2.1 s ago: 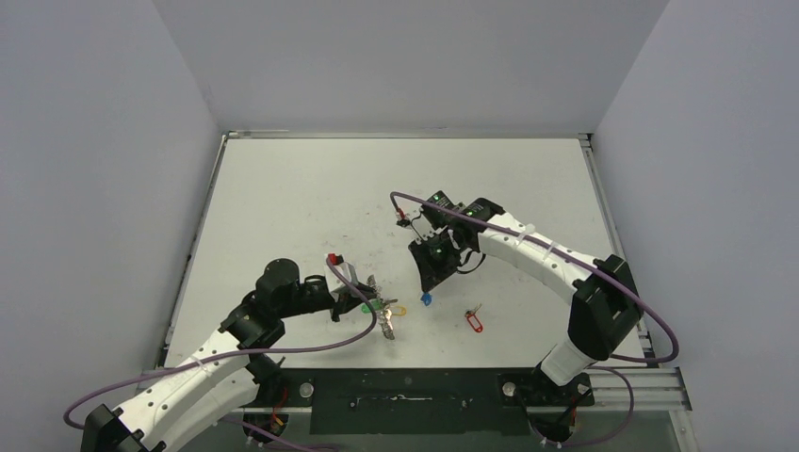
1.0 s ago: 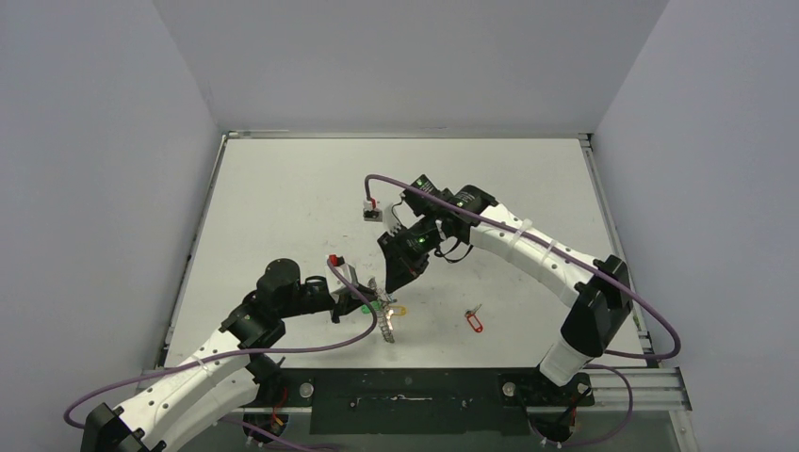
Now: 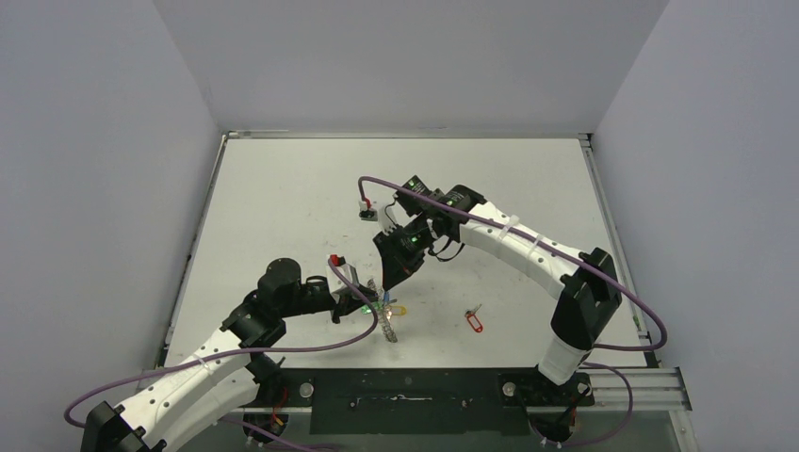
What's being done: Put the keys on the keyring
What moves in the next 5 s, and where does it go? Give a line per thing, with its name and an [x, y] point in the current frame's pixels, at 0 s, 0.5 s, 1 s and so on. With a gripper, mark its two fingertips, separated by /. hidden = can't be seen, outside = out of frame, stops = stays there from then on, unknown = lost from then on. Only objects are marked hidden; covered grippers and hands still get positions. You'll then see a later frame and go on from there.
robot's left gripper: [378, 294]/[378, 297] [378, 294]/[378, 297] [378, 295]/[378, 298] [378, 297]/[379, 300] [378, 297]/[379, 300] [378, 297]/[379, 300] [378, 297]/[379, 300] [378, 297]/[378, 301] [366, 285]/[371, 301] [376, 275]/[380, 288] [385, 278]/[387, 286]
robot's right gripper: [385, 289]/[386, 287] [382, 290]/[395, 275] [403, 286]/[411, 249] [390, 290]/[388, 264] [386, 298]/[382, 278] [382, 301]/[379, 289] [381, 301]/[379, 296] [380, 298]/[379, 295] [385, 290]/[384, 287] [386, 286]/[386, 282] [388, 285]/[388, 282]

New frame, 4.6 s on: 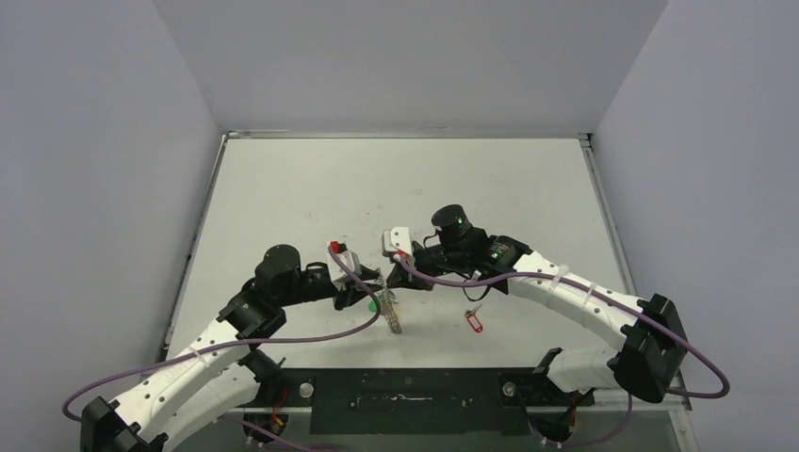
large metal keyring: [390, 302] [391, 302] [391, 302] [386, 302] [385, 299] [385, 298] [385, 299] [387, 299] [399, 291] [407, 282] [408, 287]
key with blue tag: [391, 296] [392, 296] [392, 296] [386, 293] [384, 291] [384, 290] [387, 291] [391, 290] [405, 281] [412, 271] [415, 274]
key with green tag: [373, 306] [377, 306] [377, 305] [371, 307] [371, 304] [375, 301] [379, 300] [382, 301] [391, 294] [405, 287] [407, 293]
key with yellow tag: [392, 317] [393, 318] [393, 318] [386, 313] [385, 309] [386, 308] [387, 310] [388, 312] [398, 302] [408, 295] [407, 301]
robot's left gripper: [380, 275]/[383, 285] [386, 279]/[388, 288] [386, 284]/[387, 287] [380, 284]/[381, 287] [379, 279]/[380, 282] [379, 279]/[380, 282] [380, 281]/[381, 284] [375, 272]/[378, 281] [370, 259]/[378, 275] [382, 253]/[389, 268] [397, 254]/[401, 264]
robot's right gripper: [387, 284]/[387, 281] [388, 284]/[388, 281] [389, 286]/[388, 281] [390, 270]/[390, 248] [387, 280]/[384, 264] [383, 286]/[380, 274] [380, 281]/[380, 278] [384, 279]/[383, 276] [397, 269]/[397, 265] [406, 258]/[407, 255] [409, 265]/[410, 262]

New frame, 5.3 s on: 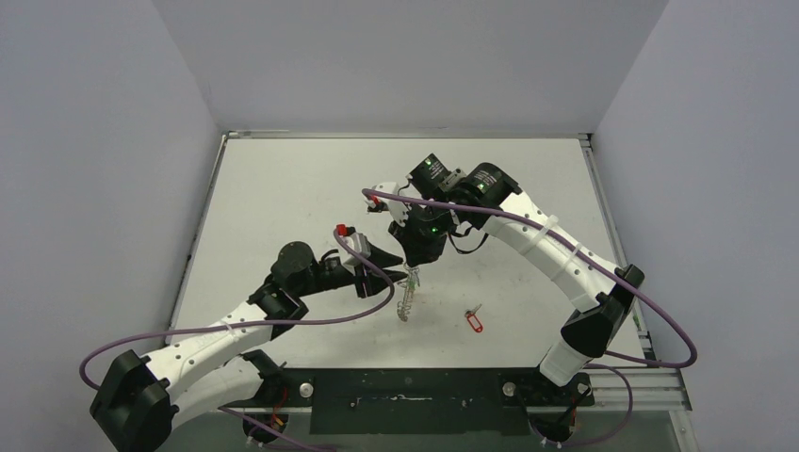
robot's right gripper: [409, 265]/[410, 262] [410, 265]/[411, 262] [410, 266]/[410, 263] [410, 267]/[411, 264] [410, 269]/[411, 266] [402, 267]/[406, 251] [414, 269]/[416, 241] [405, 265]/[403, 250] [402, 263]/[402, 258] [403, 263]/[402, 259] [411, 265]/[411, 262]

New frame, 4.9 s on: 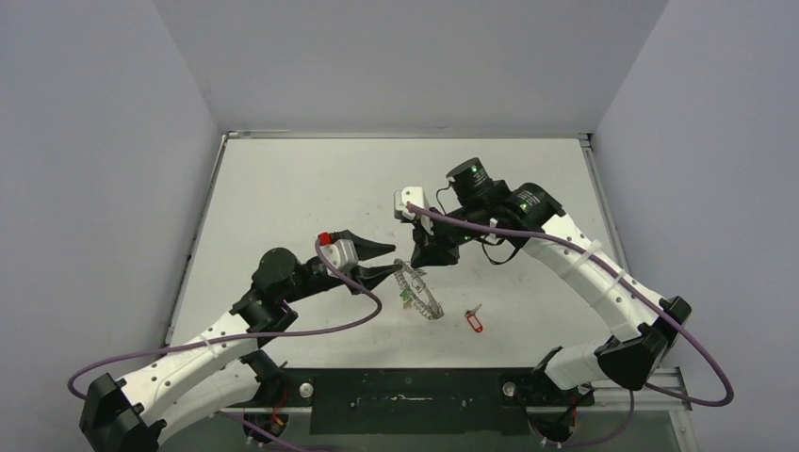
large metal keyring: [418, 290] [403, 287] [415, 290] [416, 282] [404, 278] [399, 278] [402, 278] [407, 278] stops
key with blue tag: [418, 273] [416, 268] [418, 272] [415, 270] [407, 267] [404, 267] [406, 265] [411, 263] [415, 261] stops
key with green tag: [406, 296] [402, 291] [420, 291] [415, 284] [397, 281] [385, 284] [389, 285] [396, 285] [404, 284] [416, 279] [412, 285]
key with yellow tag: [409, 303] [403, 300] [420, 298] [419, 293] [403, 291] [394, 294] [395, 294] [399, 292] [403, 291] [410, 289] [413, 294]
robot's left gripper: [396, 247]/[402, 263] [403, 252]/[408, 268] [412, 258]/[414, 266] [411, 259]/[412, 262] [399, 255]/[400, 258] [398, 251]/[399, 255] [398, 252]/[399, 255] [396, 249]/[399, 257] [387, 233]/[396, 254] [399, 250]/[403, 262] [409, 256]/[410, 259]
robot's right gripper: [411, 265]/[411, 262] [406, 260]/[407, 257] [409, 262]/[409, 259] [407, 263]/[408, 252] [408, 257]/[410, 232] [401, 258]/[400, 241] [396, 257]/[395, 249] [398, 257]/[397, 254] [406, 254]/[406, 251] stops

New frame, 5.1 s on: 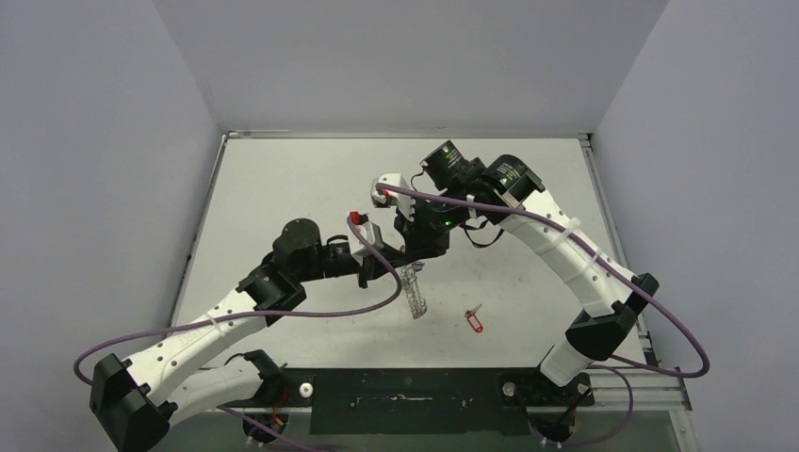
key with green tag: [411, 287] [405, 286] [395, 281] [396, 281] [398, 281] [393, 284] [391, 288] [397, 290] [401, 296] [399, 294] [399, 287]
key with yellow tag: [415, 296] [408, 295] [401, 290] [401, 291] [402, 292] [397, 294] [397, 296] [404, 300] [405, 308] [407, 304] [405, 297]
robot's left gripper: [410, 257]/[410, 260] [405, 260]/[406, 263] [398, 257]/[399, 260] [399, 257]/[400, 260] [400, 258]/[401, 261] [394, 252]/[398, 262] [390, 242]/[395, 260] [402, 261]/[404, 271] [405, 265]/[406, 271] [405, 266]/[406, 269] [399, 261]/[400, 264]
robot's right gripper: [406, 260]/[406, 257] [402, 256]/[406, 235] [411, 265]/[409, 241] [403, 261]/[400, 244] [401, 259]/[399, 252] [401, 259]/[401, 256] [403, 267]/[403, 263] [402, 269]/[402, 266] [404, 270]/[404, 267] [403, 271]/[403, 261] [409, 258]/[410, 237]

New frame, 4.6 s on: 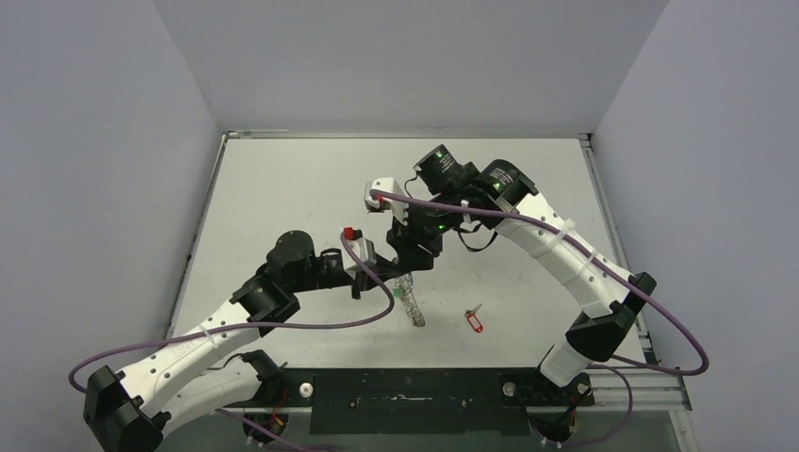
key with green tag: [398, 293] [399, 285] [391, 287] [392, 286] [391, 293] [381, 292] [392, 292] [391, 292] [382, 293] [391, 298] [393, 301]
key with yellow tag: [407, 303] [405, 295] [397, 295] [397, 294] [397, 299] [385, 298] [398, 299] [397, 298] [388, 301] [396, 306] [397, 308]
robot's left gripper: [403, 268]/[404, 271] [399, 259]/[399, 263] [399, 258]/[400, 261] [399, 258]/[400, 261] [399, 258]/[400, 262] [399, 258]/[400, 261] [399, 258]/[400, 261] [399, 258]/[400, 261] [398, 257]/[399, 260] [385, 245]/[391, 263] [389, 257]/[393, 276]

